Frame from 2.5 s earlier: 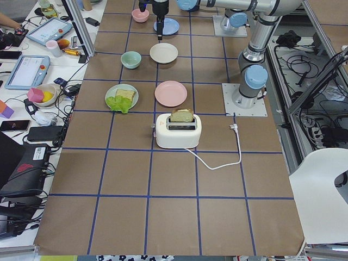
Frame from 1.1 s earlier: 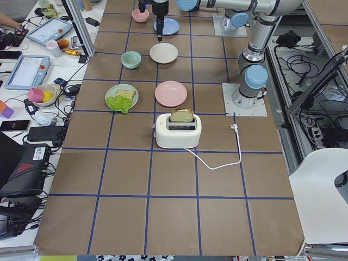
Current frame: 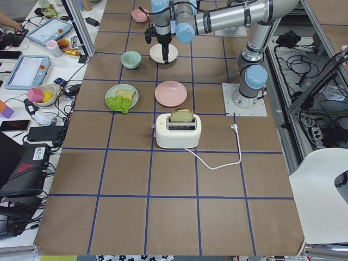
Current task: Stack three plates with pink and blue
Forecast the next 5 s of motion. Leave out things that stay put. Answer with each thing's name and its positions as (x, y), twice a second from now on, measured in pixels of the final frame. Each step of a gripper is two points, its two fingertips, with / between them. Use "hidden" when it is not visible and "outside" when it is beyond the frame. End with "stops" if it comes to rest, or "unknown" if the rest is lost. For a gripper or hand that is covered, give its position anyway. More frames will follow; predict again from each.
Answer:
pink plate: (171, 94) (171, 94) (171, 93) (171, 93) (170, 90) (163, 73) (162, 60) (162, 49) (162, 50) stops
robot's left gripper: (167, 63)/(167, 53) (171, 81)/(171, 71) (174, 87)/(174, 77) (174, 86)/(174, 81) (171, 79)/(171, 79) (163, 59)/(163, 59) (161, 40)/(161, 39) (162, 36)/(162, 36) (164, 39)/(164, 39) (162, 39)/(162, 34) (155, 38)/(155, 28)
robot's right gripper: outside outside outside outside outside outside (165, 8)/(166, 3) (166, 15)/(167, 10) (167, 18)/(167, 14) (167, 20)/(168, 17) (167, 21)/(168, 18)

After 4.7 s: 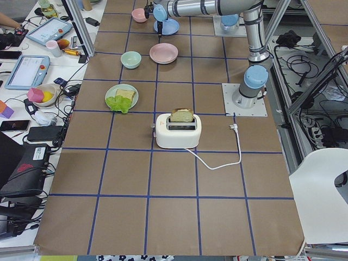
blue plate: (166, 27) (165, 26) (164, 26) (162, 24) (159, 23) (157, 29) (157, 35) (159, 40) (162, 45) (163, 49) (164, 49)
robot's left gripper: (160, 38)/(160, 29) (155, 38)/(155, 28) (164, 33)/(164, 22) (166, 31)/(166, 20) (165, 32)/(165, 21) stops
robot's right gripper: (167, 20)/(168, 17) (167, 21)/(167, 18) (165, 20)/(165, 19) (163, 17)/(163, 16) (160, 15)/(160, 14) (158, 20)/(158, 20) (161, 28)/(161, 27) (164, 34)/(164, 33) (166, 39)/(166, 38) stops

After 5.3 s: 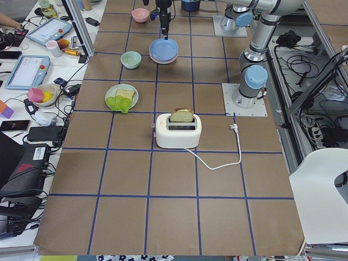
robot's right gripper: (167, 40)/(167, 40) (168, 41)/(168, 41) (167, 41)/(167, 40) (164, 40)/(165, 37) (158, 31)/(159, 27) (155, 20)/(156, 16) (156, 14)/(157, 10) (160, 4)/outside outside outside outside

